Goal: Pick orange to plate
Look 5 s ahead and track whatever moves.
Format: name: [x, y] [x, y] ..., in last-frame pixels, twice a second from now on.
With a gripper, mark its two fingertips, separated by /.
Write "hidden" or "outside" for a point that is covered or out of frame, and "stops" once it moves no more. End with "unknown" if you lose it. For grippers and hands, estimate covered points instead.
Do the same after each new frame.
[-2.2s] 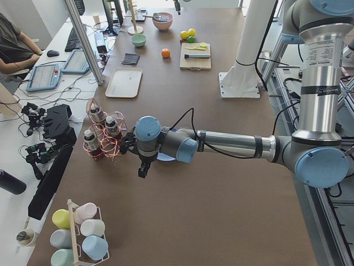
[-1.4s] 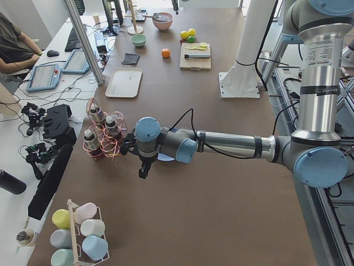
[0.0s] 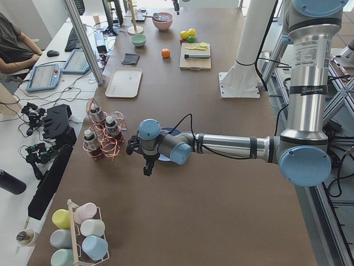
blue plate: [167, 144] [167, 144] [167, 144] [167, 144] [168, 142] [171, 136] [170, 108] [174, 92] [180, 80] stops
robot's left gripper: [149, 173]/[156, 158] [154, 172]/[159, 156] [159, 173]/[164, 159] [159, 171]/[163, 158] [162, 165]/[165, 157] [166, 154]/[166, 153] [165, 126]/[166, 125] [174, 102]/[174, 101] [182, 91]/[181, 90] [185, 91]/[184, 91] [185, 95]/[184, 89]
robot's right gripper: [177, 14]/[175, 10] [177, 13]/[174, 10] [177, 13]/[174, 10] [177, 13]/[174, 10] [177, 14]/[174, 10] [177, 14]/[174, 11] [175, 13]/[172, 11] [172, 22]/[169, 19] [170, 40]/[167, 35] [167, 48]/[165, 43] [165, 53]/[164, 48]

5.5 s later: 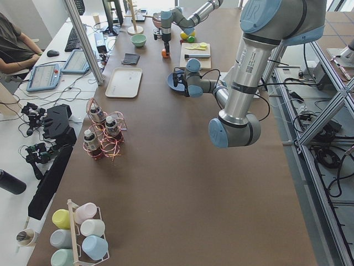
orange: [166, 53] [166, 53] [173, 63] [181, 74] [185, 80] stops
robot's left gripper: [185, 96]/[184, 85] [184, 94]/[182, 83] [172, 104]/[173, 92] [166, 114]/[167, 101] [165, 115]/[166, 102] [160, 117]/[162, 104] [148, 139]/[153, 124] [146, 173]/[153, 155] [150, 180]/[157, 161] [154, 186]/[160, 167] [154, 188]/[160, 169]
robot's right gripper: [166, 55]/[165, 49] [166, 55]/[165, 50] [175, 68]/[174, 63] [185, 80]/[184, 75] [185, 82]/[184, 76] [178, 68]/[178, 62] [170, 35]/[170, 30] [175, 11]/[173, 8] [177, 5]/[176, 2] stops

